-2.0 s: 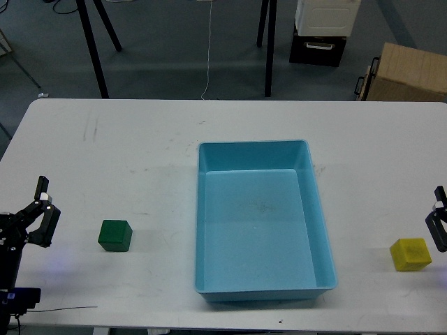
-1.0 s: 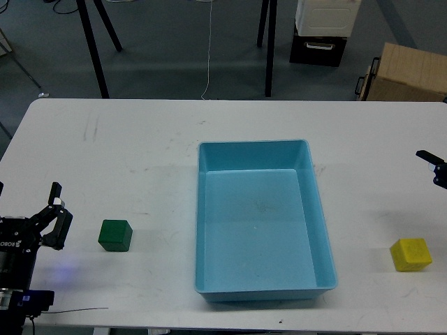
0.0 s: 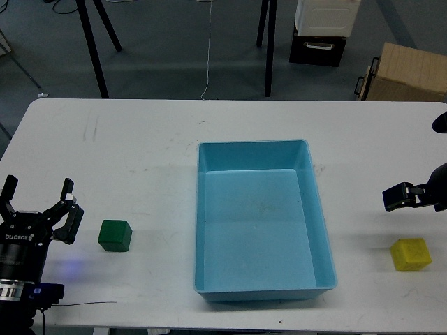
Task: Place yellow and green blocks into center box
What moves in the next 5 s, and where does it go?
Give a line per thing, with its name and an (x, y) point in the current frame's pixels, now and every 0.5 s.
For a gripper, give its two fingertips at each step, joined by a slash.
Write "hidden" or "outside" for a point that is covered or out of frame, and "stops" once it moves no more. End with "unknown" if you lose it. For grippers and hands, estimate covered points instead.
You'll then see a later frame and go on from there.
yellow block: (411, 255) (411, 255) (411, 255) (411, 255) (389, 211) (335, 220) (280, 230) (256, 236) stops
robot's left gripper: (19, 176)/(71, 181) (21, 178)/(73, 182) (27, 180)/(77, 185) (27, 181)/(78, 186) (38, 183)/(88, 188) (41, 182)/(90, 188) (42, 186)/(91, 192) (48, 191)/(96, 197) (49, 188)/(97, 194) (61, 188)/(107, 195) (67, 185)/(112, 192)
robot's right gripper: (378, 201)/(422, 209) (394, 232)/(440, 230) (395, 249)/(441, 246) (394, 255)/(425, 253) (392, 227)/(392, 227) (281, 156)/(281, 156) (242, 217)/(242, 217) (237, 240)/(270, 223) (226, 227)/(262, 211) (225, 97)/(265, 109) outside

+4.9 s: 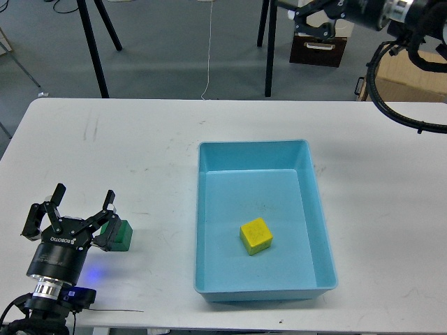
robot's left gripper: (68, 186)/(113, 193) (61, 177)/(108, 184) (52, 174)/(100, 181) (22, 162)/(73, 168) outside (90, 41)/(112, 95) (186, 124)/(159, 152) (170, 207)/(129, 200) (139, 212)/(99, 202) (134, 224)/(96, 217) (132, 236)/(97, 229)
robot's right gripper: outside/(275, 5) outside/(442, 76) outside/(422, 190) outside/(430, 202) outside/(434, 201) outside/(436, 200) outside/(432, 200) outside/(433, 203) outside/(427, 210) outside/(429, 210) outside/(432, 211)

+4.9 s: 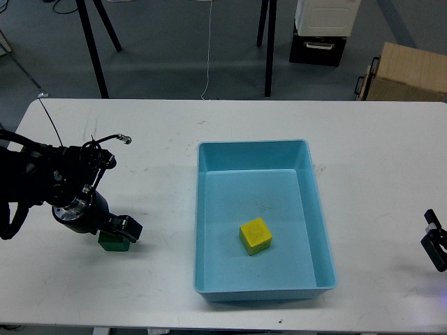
green block: (115, 236) (115, 235) (213, 127) (271, 184) (257, 189) (245, 191) (235, 194) (236, 198) (243, 202) stops
robot's left gripper: (133, 235)/(96, 228) (116, 229)/(116, 229) (209, 117)/(209, 117) (275, 175)/(275, 175) (259, 181)/(258, 180) (246, 188)/(241, 186) (236, 192)/(227, 189) (247, 194)/(221, 185) (291, 155)/(259, 146) outside/(311, 5) outside
robot's right gripper: outside/(432, 211) outside/(434, 211) outside/(437, 209) outside/(436, 211) outside/(438, 212) outside/(438, 212) outside/(436, 213) outside/(437, 213) outside/(436, 212) outside/(433, 211) outside/(429, 196)

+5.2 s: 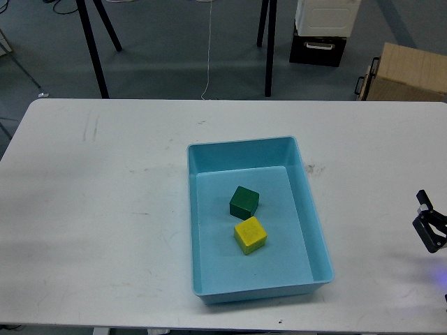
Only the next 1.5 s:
robot's left gripper: outside outside/(16, 121) (5, 216)/(60, 224) unknown
robot's right gripper: outside/(427, 191) outside/(429, 195) outside/(428, 227) unknown

